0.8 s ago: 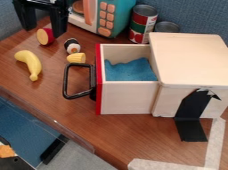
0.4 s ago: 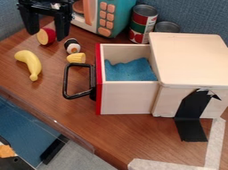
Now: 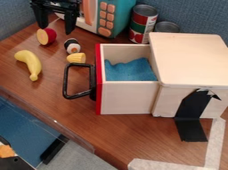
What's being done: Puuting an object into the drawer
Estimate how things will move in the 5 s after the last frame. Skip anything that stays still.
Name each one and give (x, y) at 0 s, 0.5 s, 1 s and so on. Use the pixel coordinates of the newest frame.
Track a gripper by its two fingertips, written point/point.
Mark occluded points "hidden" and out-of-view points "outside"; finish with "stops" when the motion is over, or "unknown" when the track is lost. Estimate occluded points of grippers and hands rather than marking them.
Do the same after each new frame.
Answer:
red toy sweet potato half: (46, 36) (46, 36) (46, 36) (46, 36) (48, 37) (47, 35) (50, 28) (52, 21) (75, 26) (103, 34) (112, 48)
black robot gripper: (43, 28)/(68, 34) (41, 22)/(62, 27) (39, 22)/(59, 27) (39, 25)/(58, 30) (40, 31)/(58, 36) (40, 33)/(58, 38) (42, 30)/(61, 34) (44, 26)/(64, 29) (67, 32)/(88, 36) (94, 40)/(116, 45) (103, 53)/(126, 59)

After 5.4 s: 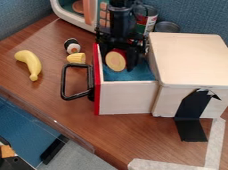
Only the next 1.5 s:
red toy sweet potato half: (116, 60) (117, 67) (116, 71) (115, 72)
black robot gripper: (106, 64)/(130, 71) (107, 67)/(131, 74) (99, 59)/(126, 65) (74, 35)/(101, 38)

